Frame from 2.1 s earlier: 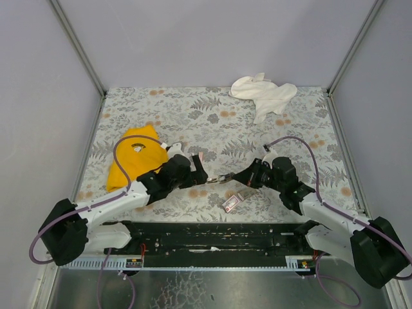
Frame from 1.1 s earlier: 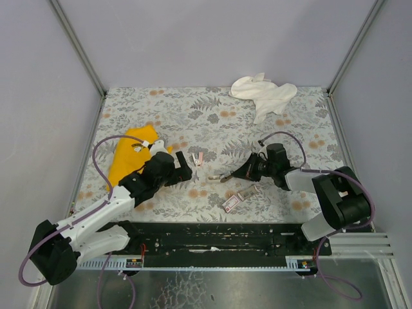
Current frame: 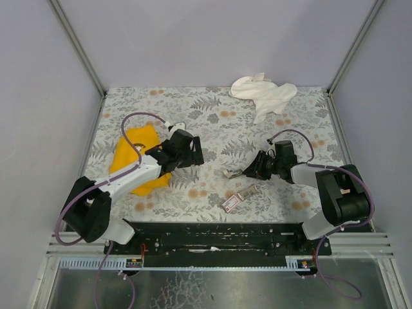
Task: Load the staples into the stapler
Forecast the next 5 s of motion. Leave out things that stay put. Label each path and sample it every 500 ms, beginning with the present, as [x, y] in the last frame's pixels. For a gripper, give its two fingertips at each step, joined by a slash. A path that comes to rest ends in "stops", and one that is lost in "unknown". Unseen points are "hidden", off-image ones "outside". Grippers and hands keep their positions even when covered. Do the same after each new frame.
pink mini stapler: hidden [198, 158] [198, 158] [198, 160] [199, 163] [203, 166] [216, 180] [217, 179] [221, 178] [224, 178] [229, 175]
robot's left gripper: [180, 161]/[201, 157] [179, 154]/[193, 150] [187, 153]/[194, 151] [192, 153]/[194, 153] [189, 161]/[190, 161] [199, 158]/[200, 158] [214, 172]/[215, 172] [214, 171]/[215, 171] [213, 170]/[214, 170] [212, 177]/[214, 177] [194, 193]/[204, 191]
robot's right gripper: [244, 173]/[247, 174] [248, 173]/[250, 174] [250, 171]/[252, 172] [250, 171]/[253, 172] [249, 169]/[254, 172] [225, 170]/[234, 170] [216, 171]/[225, 171] [219, 175]/[222, 174] [227, 171]/[230, 171] [230, 175]/[233, 175] [235, 166]/[239, 166]

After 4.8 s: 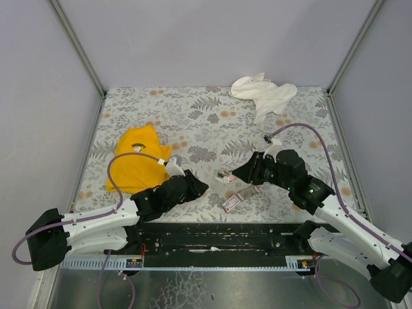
pink mini stapler: [227, 176] [232, 173] [226, 177] [226, 175] [225, 174] [212, 172] hidden hidden hidden [207, 185] [207, 185]
robot's left gripper: [204, 187]/[208, 186] [185, 186]/[204, 183] [207, 169]/[222, 184] [223, 173]/[233, 187] [231, 184]/[233, 187] [207, 180]/[212, 180] [202, 183]/[207, 183] [205, 180]/[210, 180] [204, 181]/[211, 181] [203, 180]/[212, 180] [195, 176]/[216, 176]
robot's right gripper: [234, 171]/[237, 171] [238, 167]/[242, 166] [232, 169]/[234, 167] [230, 177]/[230, 174] [230, 177]/[230, 171] [236, 167]/[248, 159] [249, 168]/[267, 165] [251, 172]/[269, 171] [251, 172]/[268, 171] [252, 172]/[270, 171] [254, 174]/[273, 173]

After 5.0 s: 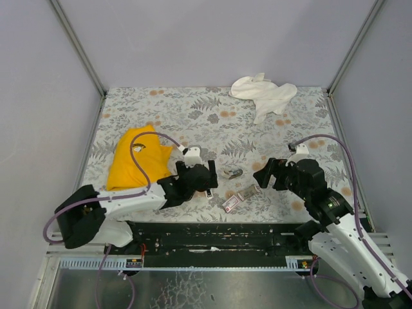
small silver staple strip: [248, 192] [248, 192] hidden hidden hidden hidden hidden hidden [252, 214] stops
robot's left gripper: [195, 175]/[216, 175] [171, 147]/[193, 146] [162, 148]/[184, 149] [160, 147]/[182, 148] [160, 148]/[182, 149] [160, 148]/[182, 148] [160, 148]/[182, 148] [161, 149]/[184, 149] [162, 149]/[184, 150] [162, 149]/[184, 150] [175, 154]/[194, 159]
robot's right gripper: [255, 174]/[273, 173] [249, 185]/[264, 184] [244, 192]/[255, 188] [242, 193]/[250, 190] [242, 194]/[248, 191] [245, 195]/[249, 193] [248, 198]/[251, 196] [252, 216]/[255, 214] [251, 216]/[254, 214] [246, 212]/[253, 208] [243, 201]/[253, 197]

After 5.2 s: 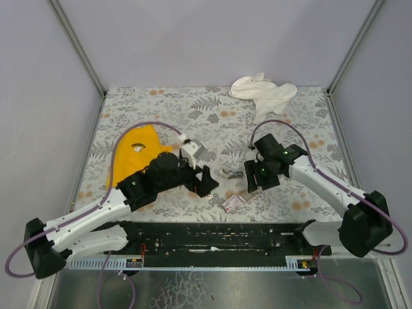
robot's left gripper: [205, 171]/[219, 184] [236, 206]/[243, 227] [243, 208]/[247, 228] [251, 212]/[253, 224] [252, 215]/[253, 223] [254, 217]/[254, 221] [255, 216]/[255, 219] [249, 192]/[251, 194] [249, 206]/[251, 208] [246, 206]/[249, 211] [244, 205]/[247, 211]
robot's right gripper: [249, 191]/[262, 189] [257, 182]/[271, 183] [257, 185]/[270, 186] [256, 184]/[269, 185] [257, 184]/[269, 186] [257, 183]/[270, 185] [259, 180]/[271, 182] stops

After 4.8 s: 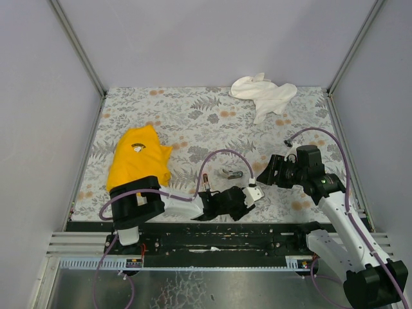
small silver staple strip: hidden hidden hidden hidden [236, 187] [236, 174] stops
robot's left gripper: [244, 205]/[248, 211] [244, 205]/[247, 210] [246, 208]/[247, 210] [243, 209]/[244, 211] [235, 185]/[236, 186] [235, 172]/[236, 173] stops
robot's right gripper: [258, 178]/[269, 180] [258, 179]/[269, 180] [258, 178]/[270, 180] [259, 178]/[271, 179] [254, 171]/[264, 171] [248, 171]/[252, 168] [250, 167]/[251, 164] [240, 169]/[241, 168] [239, 167]/[239, 166] stops

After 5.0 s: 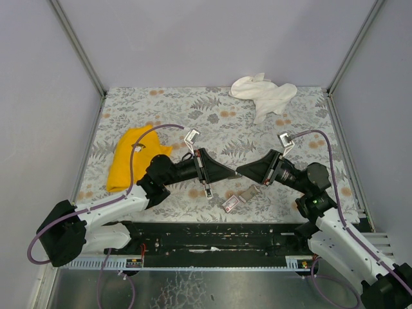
robot's left gripper: [235, 170]/[235, 170] [235, 170]/[236, 171] [209, 140]/[219, 142] [156, 131]/[171, 126] [136, 129]/[156, 126] [132, 129]/[153, 126] [132, 130]/[153, 126] [132, 130]/[153, 127] [132, 130]/[153, 127] [133, 130]/[153, 127] [177, 141]/[193, 144]
robot's right gripper: [237, 169]/[237, 168] [237, 169]/[237, 169] [241, 171]/[242, 170] [230, 187]/[232, 187] [207, 193]/[209, 193] [204, 185]/[206, 184] [207, 187]/[209, 186] [208, 188]/[210, 188] [208, 189]/[210, 189] [206, 191]/[213, 188] [225, 178]/[235, 177]

